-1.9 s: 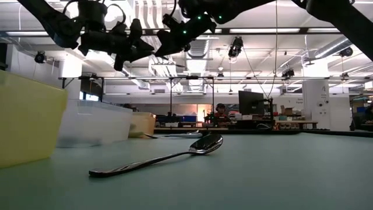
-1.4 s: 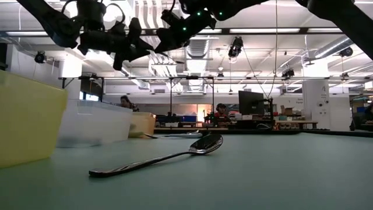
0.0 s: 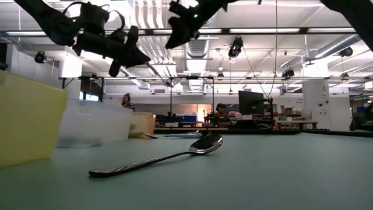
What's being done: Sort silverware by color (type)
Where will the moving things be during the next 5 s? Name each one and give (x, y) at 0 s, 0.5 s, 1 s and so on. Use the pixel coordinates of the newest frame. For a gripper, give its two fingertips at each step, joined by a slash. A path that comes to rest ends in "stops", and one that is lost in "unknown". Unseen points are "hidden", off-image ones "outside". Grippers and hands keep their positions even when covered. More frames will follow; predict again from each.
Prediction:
grey-handled spoon: (156, 72) (119, 74) (69, 68) (64, 88) (65, 96) hidden hidden hidden hidden hidden hidden
grey-handled spoon: (174, 136) (174, 136) (174, 136) (174, 136) (174, 136) (174, 136) (174, 136) (175, 136) (173, 125) (160, 73) (146, 36)
robot's left gripper: (149, 60)/(150, 59) (119, 63)/(119, 62) (75, 57)/(75, 56) (72, 80)/(73, 78) (71, 82)/(73, 73) (78, 62)/(79, 47) (80, 27)/(79, 12) outside (90, 23)/(90, 9) (105, 35)/(102, 21) (112, 33)/(112, 21)
robot's right gripper: (166, 50)/(169, 50) (195, 66)/(198, 67) (193, 97)/(195, 97) (185, 110)/(186, 109) (184, 121)/(184, 120) (175, 137)/(175, 135) (174, 138)/(174, 136) (176, 150)/(176, 149) (175, 136)/(175, 136) (157, 79)/(158, 79) (144, 37)/(144, 37)

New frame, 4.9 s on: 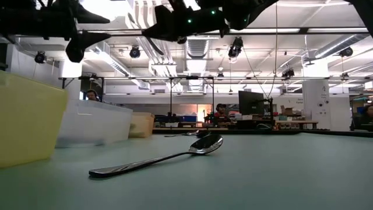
grey-handled spoon: (146, 36) (145, 34) (145, 33) (145, 31) (142, 29) (121, 45) (58, 64) hidden hidden hidden hidden
all-metal spoon: (198, 135) (198, 135) (198, 135) (198, 135) (198, 135) (198, 135) (198, 135) (198, 135) (198, 135) (198, 135) (204, 129)
robot's left gripper: (110, 36)/(110, 24) (127, 33)/(128, 22) (138, 27)/(138, 18) (142, 27)/(142, 20) (142, 23)/(142, 23) (132, 36)/(132, 36) (68, 63)/(68, 63) (42, 79)/(41, 77) (61, 77)/(56, 63) (73, 74)/(68, 61) (74, 74)/(68, 60)
robot's right gripper: (144, 38)/(145, 38) (144, 36)/(144, 36) (143, 35)/(144, 35) (141, 30)/(142, 30) (142, 32)/(143, 32) (164, 61)/(167, 61) (187, 103)/(191, 103) (190, 121)/(196, 120) (196, 137)/(202, 137) (196, 140)/(202, 140) (207, 146)/(207, 146)

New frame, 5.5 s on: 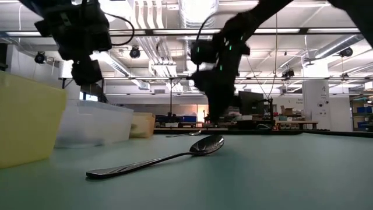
all-metal spoon: (211, 122) (194, 80) (164, 41) (163, 38) (161, 35) (160, 33) (136, 34) (79, 40) (23, 45) hidden hidden
robot's left gripper: (93, 79)/(88, 66) (139, 58)/(138, 46) (145, 37)/(146, 28) (146, 30)/(148, 21) (148, 22)/(149, 12) (149, 21)/(149, 14) (149, 20)/(149, 20) (148, 27)/(148, 27) (104, 15)/(104, 15) outside outside
robot's right gripper: (213, 130)/(213, 130) (198, 91)/(198, 91) (166, 48)/(166, 48) (163, 43)/(163, 43) (163, 43)/(163, 43) (160, 39)/(160, 39) (160, 39)/(160, 39) (172, 39)/(175, 42) (190, 64)/(193, 66) (203, 86)/(203, 89) (227, 107)/(216, 109)

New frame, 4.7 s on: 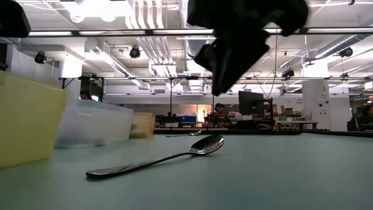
all-metal spoon: (163, 158) (163, 158) (166, 157) (171, 156) (176, 155) (193, 114) (197, 43) (203, 2) (192, 27) (197, 45) (179, 53)
robot's left gripper: outside outside outside outside outside outside outside (131, 23)/(136, 16) (167, 34)/(172, 29) (159, 49)/(161, 46) (160, 45)/(162, 41)
robot's right gripper: (218, 102)/(214, 104) (215, 103)/(202, 105) (190, 122)/(180, 122) (187, 174)/(178, 171) (194, 184)/(193, 183) (223, 157)/(223, 157) (209, 56)/(209, 56) (206, 12)/(206, 12) (199, 37)/(199, 37) (203, 52)/(203, 52) (181, 59)/(181, 59)

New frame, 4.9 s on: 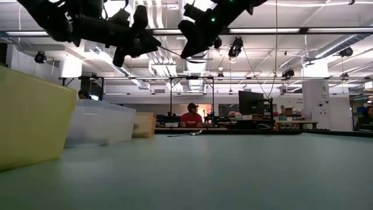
all-metal spoon: (180, 55) (175, 43) (171, 38) (172, 35) (172, 35) (164, 48) (141, 41) hidden hidden hidden hidden
robot's left gripper: (158, 47)/(160, 43) (162, 39)/(164, 33) (160, 33)/(164, 26) (160, 30)/(164, 26) (161, 23)/(161, 23) (161, 34)/(161, 34) (146, 28)/(146, 28) outside outside outside (93, 20)/(97, 18)
robot's right gripper: (183, 61)/(183, 61) (177, 49)/(177, 49) (174, 45)/(174, 45) (175, 42)/(175, 42) (175, 40)/(175, 40) (176, 39)/(178, 39) (206, 72)/(209, 72) (228, 106)/(230, 105) (215, 104)/(217, 104) (209, 102)/(210, 101) (188, 115)/(187, 114)

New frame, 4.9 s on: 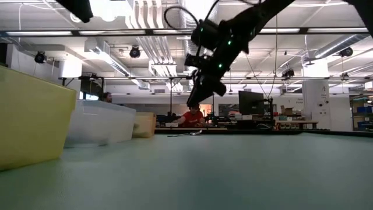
all-metal spoon: (186, 134) (186, 134) (186, 134) (186, 134) (186, 134) (186, 134) (188, 134) (206, 135) (208, 135) (210, 134) (212, 134)
robot's left gripper: (86, 23)/(89, 19) (86, 30)/(89, 30) (73, 44)/(76, 44) (71, 48)/(74, 48) (72, 50)/(75, 50) (72, 50)/(76, 50) (74, 50)/(79, 50) (78, 49)/(82, 49) (80, 51)/(85, 51) (86, 46)/(91, 46) (89, 36)/(94, 36)
robot's right gripper: (189, 109)/(188, 107) (184, 127)/(183, 126) (184, 136)/(184, 134) (186, 137)/(184, 135) (186, 135)/(184, 133) (186, 142)/(184, 140) (189, 144)/(189, 144) (206, 143)/(206, 143) (211, 142)/(210, 142) (210, 144)/(209, 145) (208, 138)/(208, 138)

